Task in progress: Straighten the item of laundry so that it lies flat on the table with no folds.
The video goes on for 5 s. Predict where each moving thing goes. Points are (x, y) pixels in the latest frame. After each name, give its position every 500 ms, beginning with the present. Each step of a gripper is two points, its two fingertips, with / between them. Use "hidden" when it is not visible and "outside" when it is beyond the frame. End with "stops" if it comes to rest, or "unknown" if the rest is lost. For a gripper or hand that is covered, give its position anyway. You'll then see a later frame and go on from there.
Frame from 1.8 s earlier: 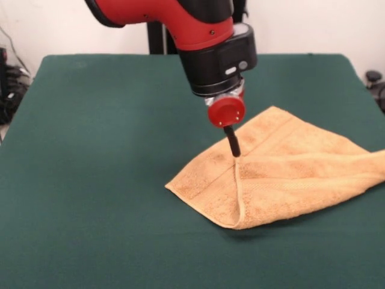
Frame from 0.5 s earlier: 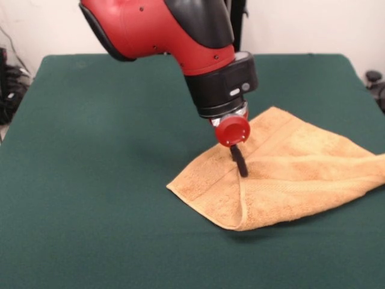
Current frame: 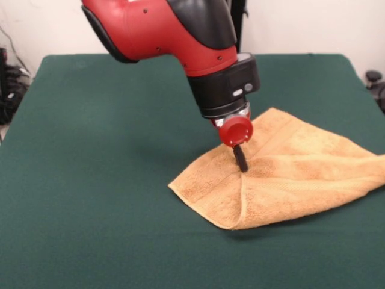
orange towel: (276, 171) (276, 171) (277, 171) (280, 171) (282, 170) (281, 170) (279, 170) (276, 164) (270, 153) (264, 149) (266, 149)
gripper: (243, 170)/(241, 166) (243, 168)/(243, 168) (244, 168)/(244, 168) (266, 162)/(266, 162) (282, 142)/(282, 142) (284, 137)/(284, 137) (267, 138)/(267, 138) (243, 135)/(243, 135) (216, 112)/(216, 112) (203, 106)/(203, 106) (213, 118)/(213, 118)

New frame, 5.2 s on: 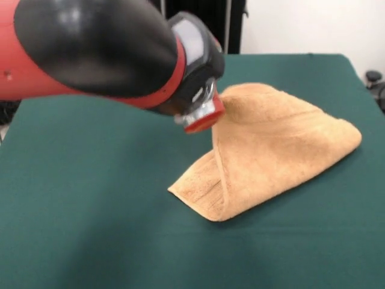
orange towel: (267, 148) (203, 119) (134, 92) (84, 78) stops
gripper: (208, 95)/(208, 95) (148, 57)/(148, 57) (42, 15)/(42, 15) (3, 27)/(3, 27) (20, 87)/(20, 87) (16, 109)/(16, 109) (9, 110)/(9, 110) (13, 116)/(13, 116) (59, 124)/(59, 124) (146, 107)/(146, 107) (160, 91)/(160, 91)

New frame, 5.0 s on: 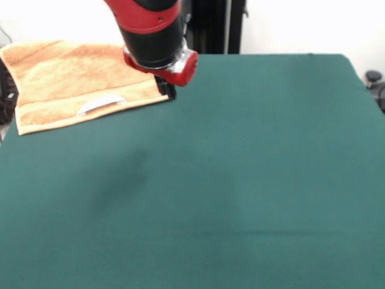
gripper: (168, 96)/(168, 96) (121, 72)/(121, 72) (88, 59)/(88, 59) (85, 64)/(85, 64) (66, 105)/(66, 105) (54, 113)/(54, 113) (61, 113)/(61, 113) (60, 124)/(60, 124) (58, 126)/(58, 126) (73, 132)/(73, 132) (75, 135)/(72, 132)

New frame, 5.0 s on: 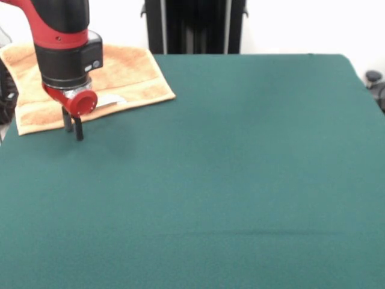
gripper: (75, 135)/(73, 133) (79, 139)/(69, 129) (84, 136)/(73, 126) (119, 108)/(105, 97) (120, 85)/(105, 73) (104, 87)/(89, 74) (81, 97)/(67, 84) (63, 108)/(51, 95) (55, 116)/(44, 105) (59, 134)/(48, 123) (61, 142)/(50, 132)

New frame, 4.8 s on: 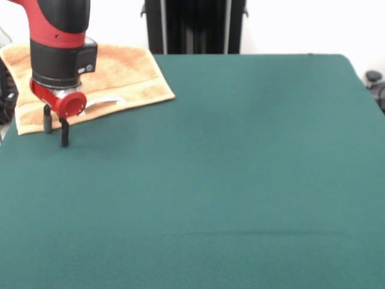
gripper: (61, 142)/(50, 132) (61, 142)/(50, 132) (65, 141)/(53, 131) (68, 140)/(56, 129) (59, 132)/(47, 121) (55, 123)/(46, 115) (52, 118)/(52, 118) (52, 118)/(52, 118) (53, 117)/(53, 117) (58, 111)/(48, 101) (56, 109)/(43, 98)

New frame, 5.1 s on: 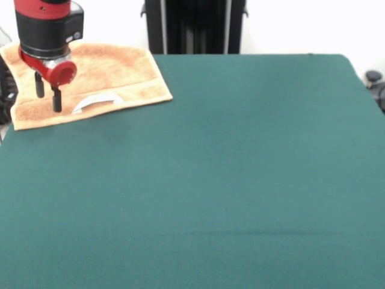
orange towel: (82, 81) (82, 81) (82, 81) (82, 82) (82, 82) (82, 82) (82, 82) (85, 85) (91, 91) (97, 102) (103, 111)
gripper: (56, 109)/(43, 98) (57, 109)/(45, 98) (65, 112)/(53, 102) (68, 118)/(56, 108) (64, 116)/(64, 115) (64, 116)/(64, 116) (64, 115)/(64, 115) (72, 116)/(72, 116) (90, 125)/(90, 125) (101, 136)/(101, 136) (122, 151)/(122, 151)

